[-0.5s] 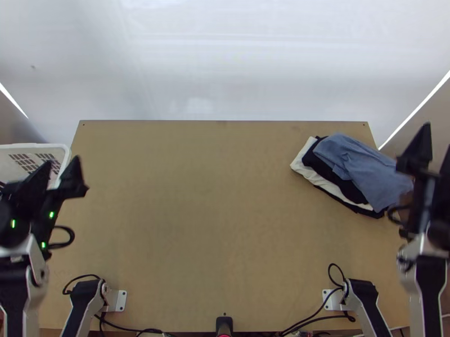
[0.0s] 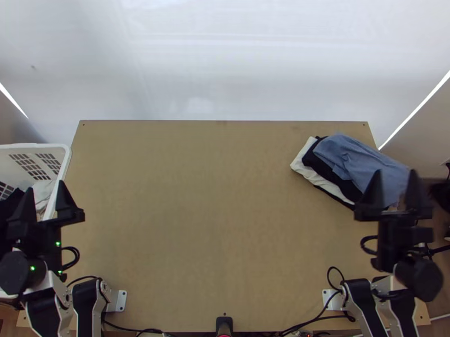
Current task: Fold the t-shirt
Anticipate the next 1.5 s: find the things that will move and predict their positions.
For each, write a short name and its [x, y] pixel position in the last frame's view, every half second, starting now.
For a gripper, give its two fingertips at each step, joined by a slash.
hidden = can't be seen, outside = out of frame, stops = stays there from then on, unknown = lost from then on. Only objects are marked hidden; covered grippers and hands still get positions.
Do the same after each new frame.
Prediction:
robot's left gripper: [34, 186]/[66, 179] [46, 197]/[78, 191] [66, 206]/[94, 201] [72, 207]/[99, 203]
robot's right gripper: [375, 167]/[412, 167] [337, 193]/[370, 189] [316, 204]/[345, 198] [314, 207]/[342, 200]

